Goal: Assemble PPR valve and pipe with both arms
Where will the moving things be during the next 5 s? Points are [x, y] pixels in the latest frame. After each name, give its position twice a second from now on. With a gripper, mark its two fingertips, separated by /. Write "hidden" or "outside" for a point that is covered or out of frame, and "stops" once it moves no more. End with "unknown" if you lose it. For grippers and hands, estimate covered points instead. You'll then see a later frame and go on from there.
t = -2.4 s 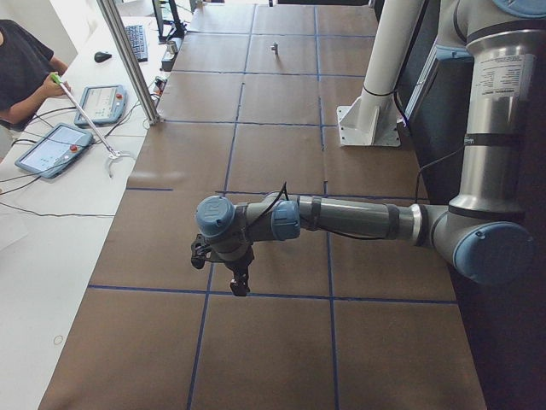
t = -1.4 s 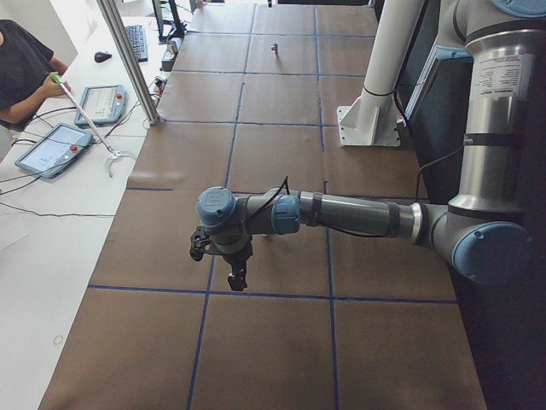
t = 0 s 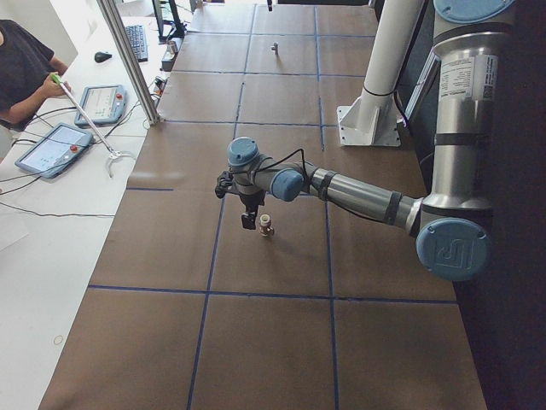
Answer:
white and brass PPR valve: [266, 225] [266, 225] [266, 225] [266, 225] [266, 225] [266, 225] [266, 216] [268, 184] [269, 151] [269, 129] [266, 116]
robot's left gripper: [253, 229]/[261, 207] [259, 227]/[266, 206] [261, 228]/[269, 208] [263, 228]/[270, 208] [263, 229]/[270, 212] [265, 227]/[269, 218] [264, 222]/[268, 213] [257, 194]/[260, 184] [266, 152]/[267, 144] [269, 126]/[269, 119] [265, 112]/[265, 106]

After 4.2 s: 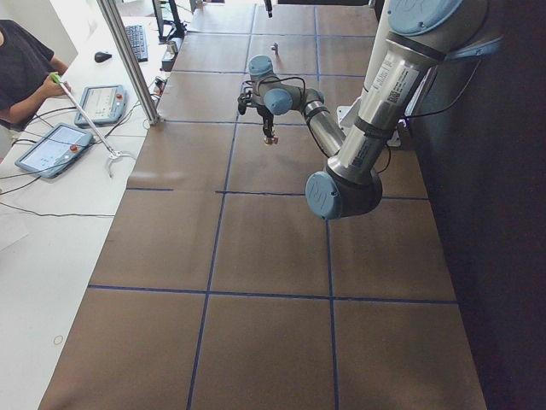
white and brass PPR valve: [270, 135] [267, 122] [265, 110] [267, 111] [269, 113] stops
robot's left gripper: [270, 137]/[271, 129] [266, 118]/[267, 111] [266, 111]/[266, 104] [270, 112]/[270, 106] [271, 113]/[270, 107] [271, 114]/[270, 108] [273, 114]/[272, 108] [274, 114]/[273, 108] [274, 114]/[273, 106] [275, 113]/[274, 101] [273, 105]/[272, 91]

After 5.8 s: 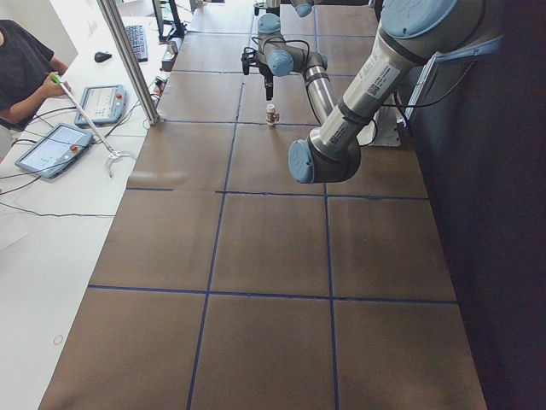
robot's left gripper: [269, 100]/[268, 85] [269, 99]/[268, 84] [268, 100]/[267, 84] [268, 100]/[267, 85] [268, 100]/[267, 84] [268, 98]/[267, 83] [268, 107]/[267, 92] [266, 126]/[265, 110] [265, 133]/[265, 117] stops
robot's right gripper: [272, 43]/[272, 36] [274, 47]/[275, 40] [275, 49]/[275, 42] [276, 50]/[276, 43] [276, 49]/[276, 46] [274, 47]/[274, 45] [262, 50]/[264, 48] [261, 72]/[263, 70] [265, 83]/[269, 82] [264, 94]/[267, 92] [268, 98]/[271, 96]

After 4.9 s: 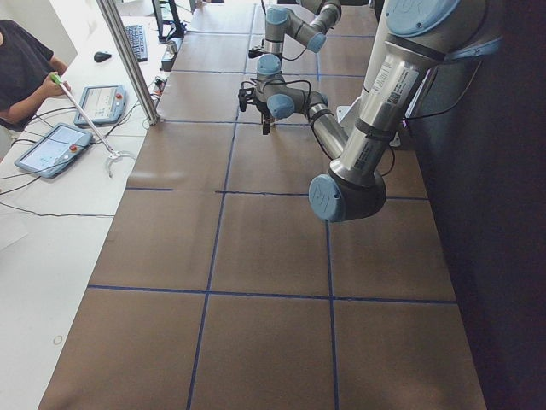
robot's left gripper: [266, 134]/[265, 118] [266, 134]/[265, 118] [266, 134]/[265, 117] [266, 134]/[265, 117] [266, 134]/[265, 117] [266, 134]/[265, 117] [266, 133]/[265, 117] [266, 133]/[265, 117] [265, 133]/[264, 116] [263, 142]/[263, 126] [257, 162]/[260, 144]
robot's right gripper: [267, 97]/[271, 96] [269, 99]/[272, 97] [269, 99]/[272, 97] [270, 100]/[273, 98] [270, 100]/[273, 98] [269, 100]/[273, 98] [269, 101]/[272, 100] [267, 102]/[274, 97] [265, 97]/[274, 92] [260, 76]/[270, 71] [258, 55]/[263, 48]

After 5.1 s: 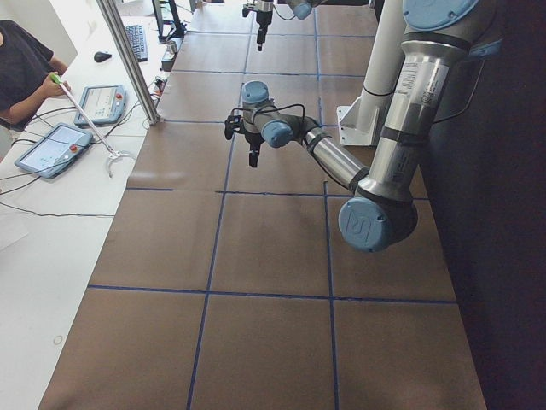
robot's left gripper: [255, 166]/[258, 148] [248, 197]/[256, 177] [249, 244]/[261, 220] [265, 281]/[274, 251] [269, 288]/[274, 258] [263, 288]/[267, 258] [258, 285]/[264, 255] [255, 283]/[262, 254] stops
robot's right gripper: [259, 51]/[263, 44] [266, 28]/[267, 21] [271, 14]/[270, 8] [274, 7]/[273, 2] [276, 7]/[275, 1] [279, 6]/[278, 1] [278, 5]/outside [278, 6]/outside [276, 6]/outside stops

